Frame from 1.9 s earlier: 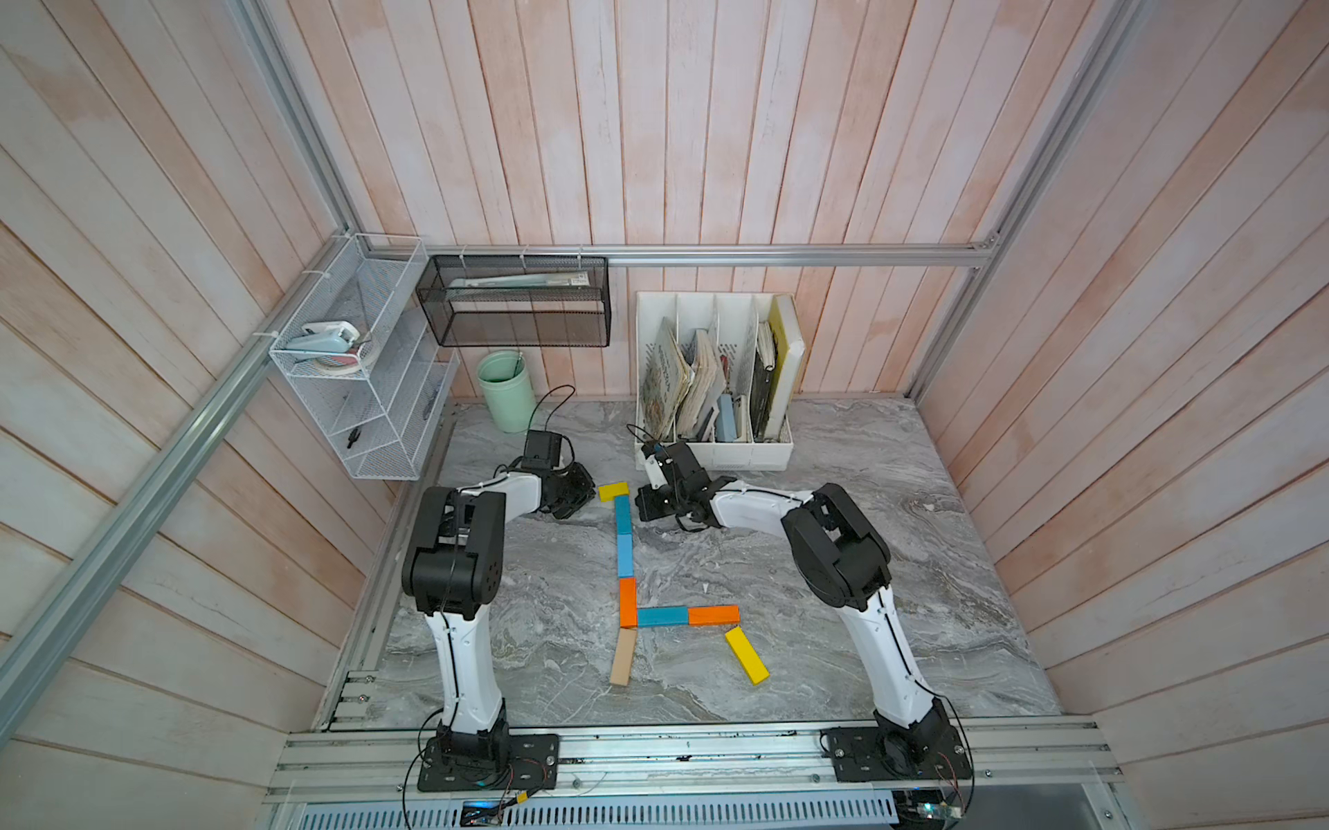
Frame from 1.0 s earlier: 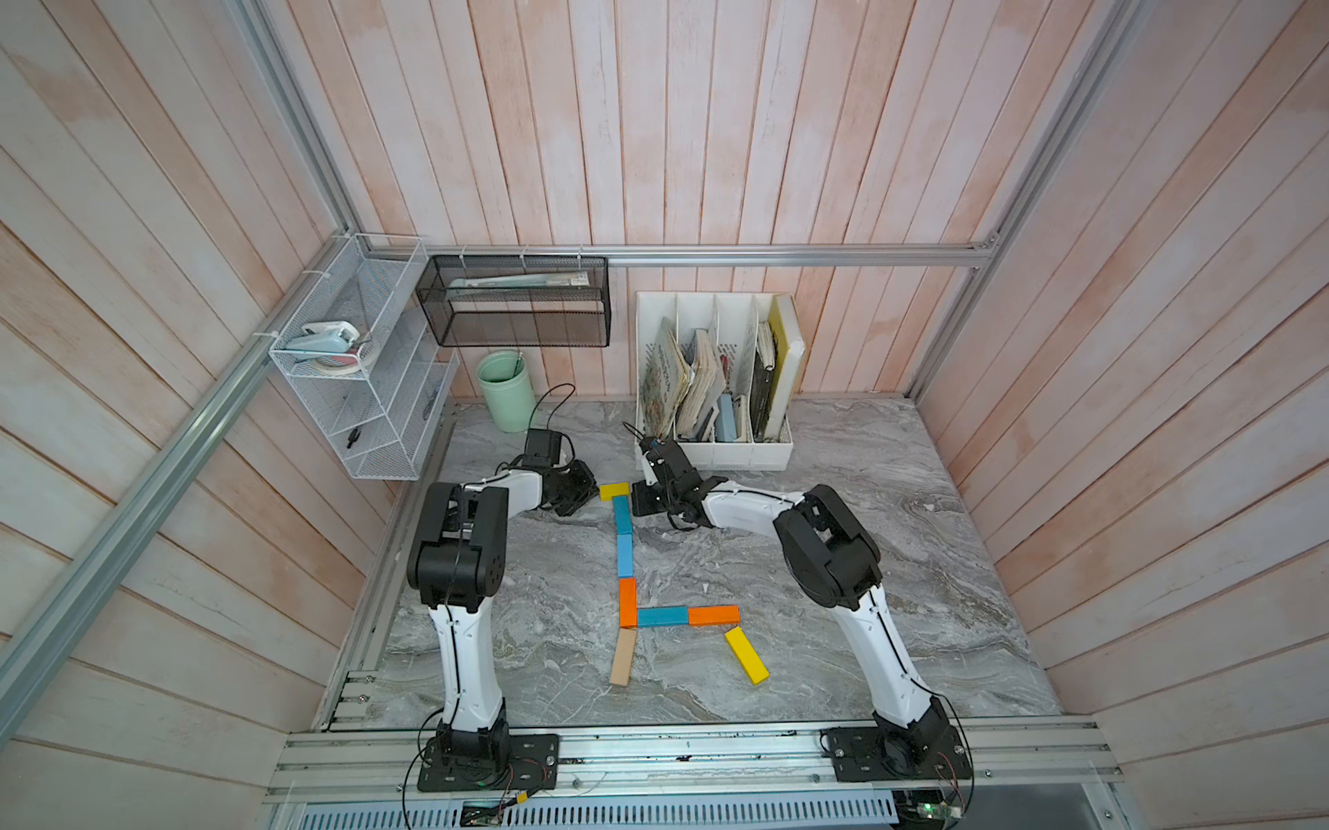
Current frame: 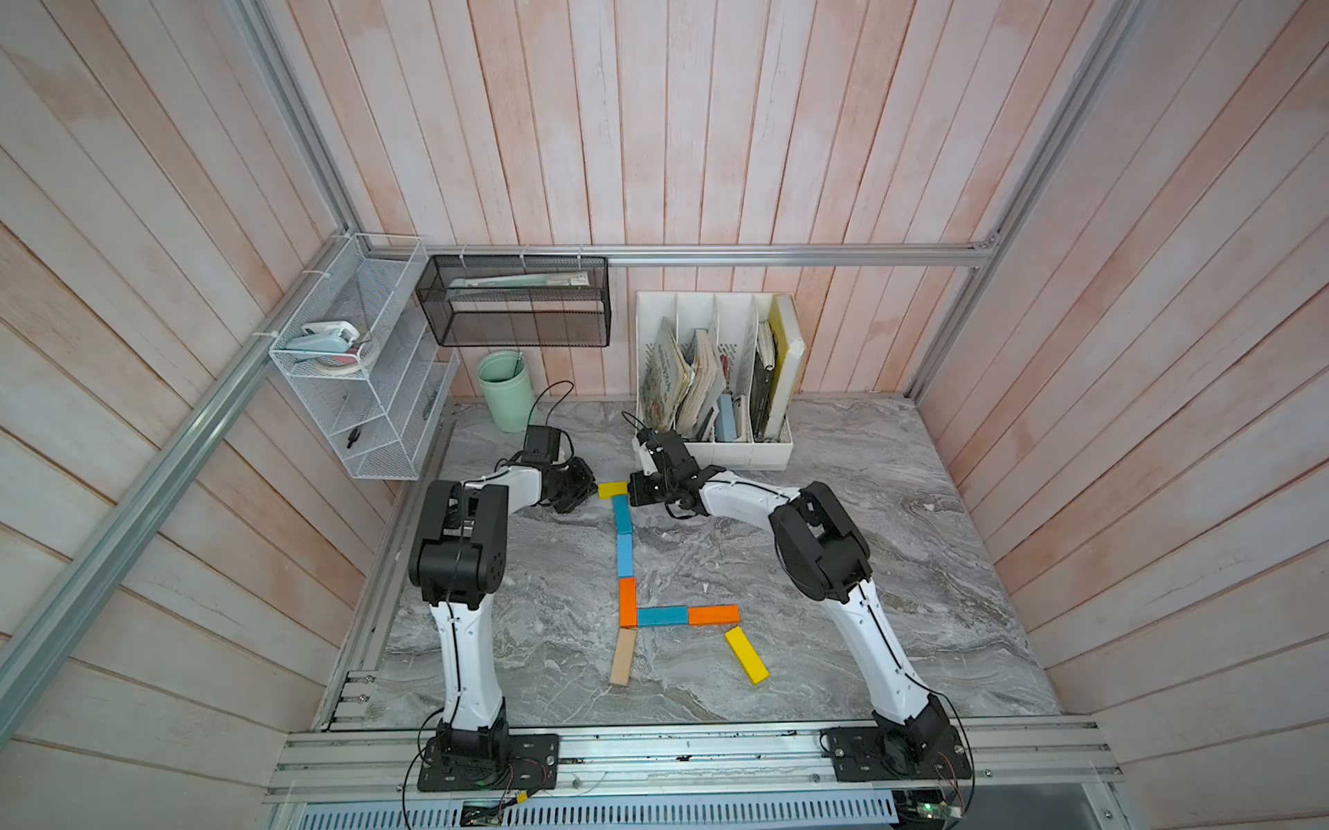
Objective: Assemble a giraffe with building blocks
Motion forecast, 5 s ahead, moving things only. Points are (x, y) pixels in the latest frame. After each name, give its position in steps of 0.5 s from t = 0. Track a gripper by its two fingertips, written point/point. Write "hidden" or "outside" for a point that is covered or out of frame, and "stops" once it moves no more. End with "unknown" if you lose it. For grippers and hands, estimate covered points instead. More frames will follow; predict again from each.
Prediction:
robot's right gripper: (626, 489)/(627, 489) (625, 489)/(626, 489) (625, 489)/(625, 489) (625, 490)/(626, 490) (627, 492)/(628, 492) (628, 492)/(629, 492) (628, 492)/(629, 492) (627, 491)/(628, 491) (628, 491)/(629, 491) (652, 502)/(653, 502) (661, 505)/(661, 505)

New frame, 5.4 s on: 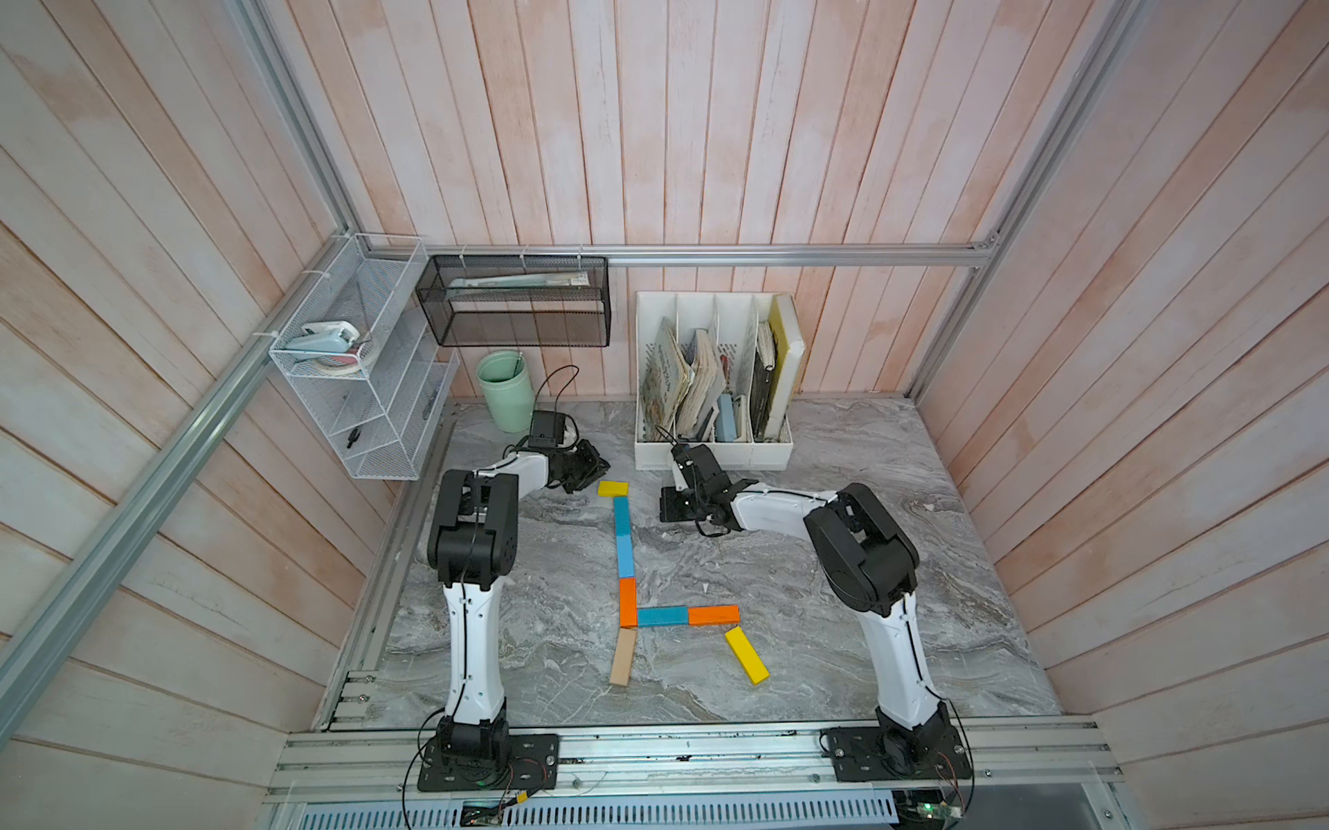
robot's left gripper: (604, 470)/(608, 465) (606, 474)/(609, 470) (603, 477)/(607, 473) (593, 476)/(597, 472) (570, 485)/(575, 480) (571, 487)/(575, 482) (574, 487)/(578, 482) (589, 488)/(593, 483) (590, 486)/(595, 481) (593, 483)/(597, 478) (600, 495)/(604, 490)
robot's right gripper: (660, 505)/(661, 505) (659, 506)/(660, 506) (658, 506)/(659, 506) (646, 498)/(647, 498) (636, 496)/(637, 496) (627, 496)/(628, 496) (628, 494)/(629, 494) (626, 493)/(627, 493) (634, 491)/(635, 491) (657, 483)/(657, 483) (656, 483)/(657, 483)

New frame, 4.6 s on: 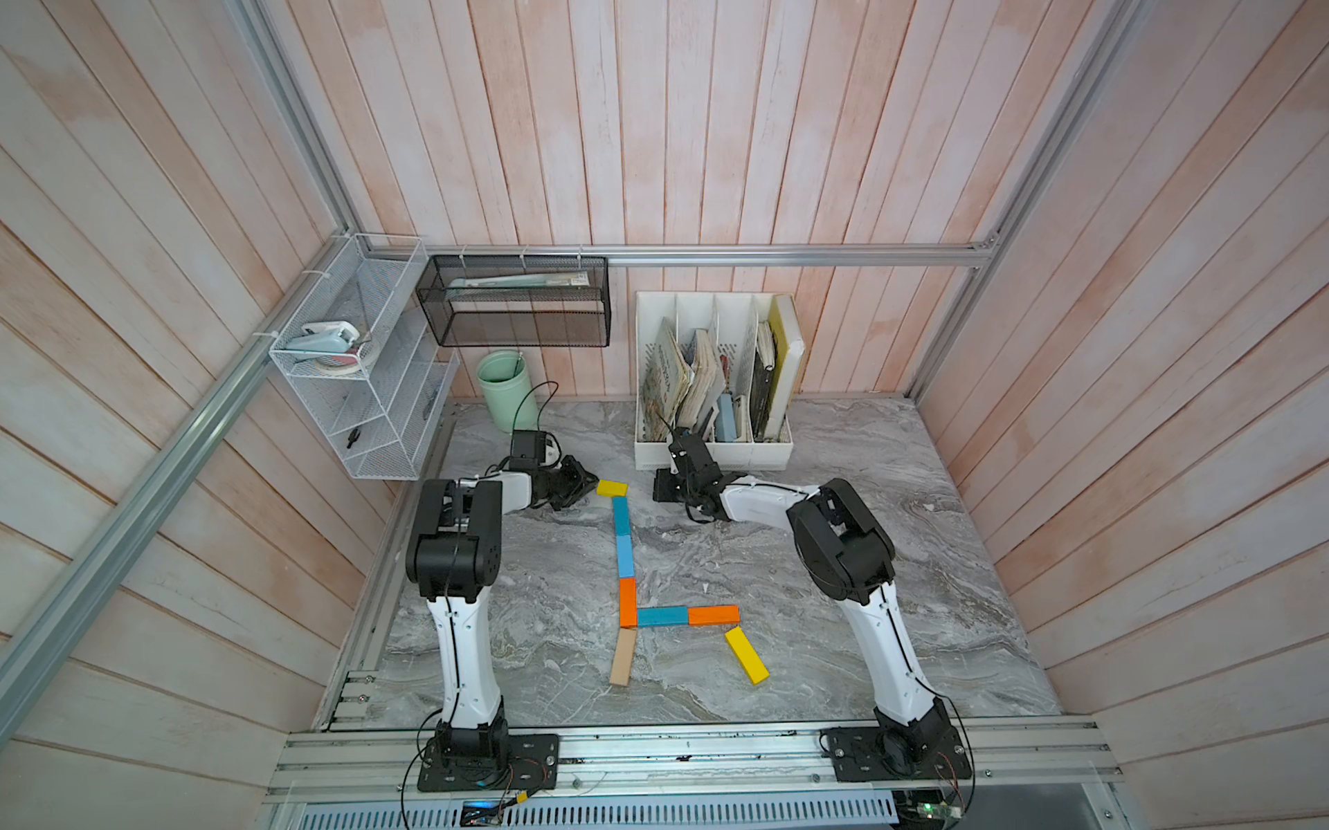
robot's right gripper: (657, 483)/(657, 483) (655, 483)/(656, 483) (633, 488)/(633, 488) stops

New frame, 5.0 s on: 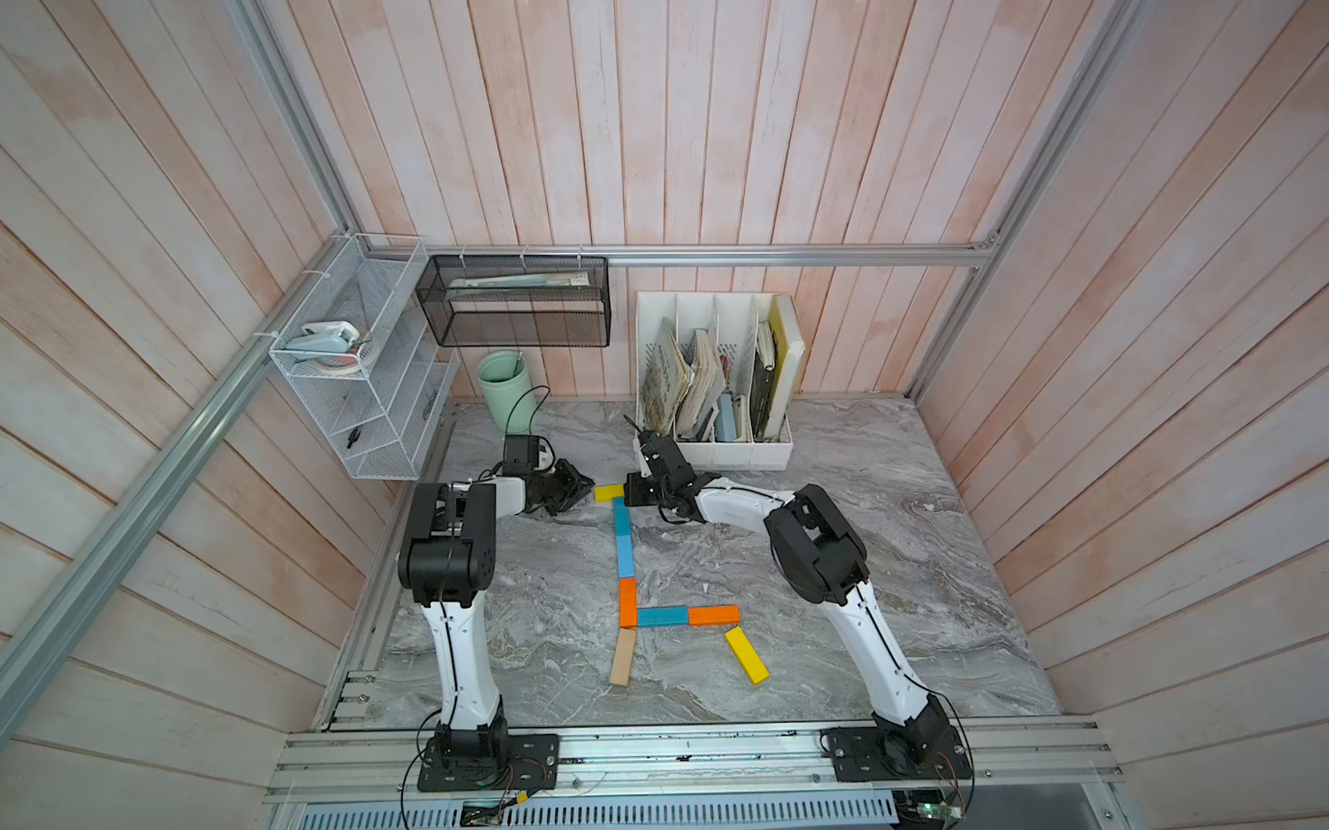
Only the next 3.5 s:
robot's left gripper: (590, 488)/(593, 482) (568, 481)/(574, 473) (497, 447)/(537, 427) (495, 502)/(543, 499) (488, 508)/(538, 509) (499, 495)/(547, 499) stops
robot's right gripper: (623, 489)/(624, 489) (664, 492)/(665, 492) (785, 432)/(835, 436) (816, 512)/(869, 507) (839, 525)/(892, 526) (846, 500)/(899, 503) stops

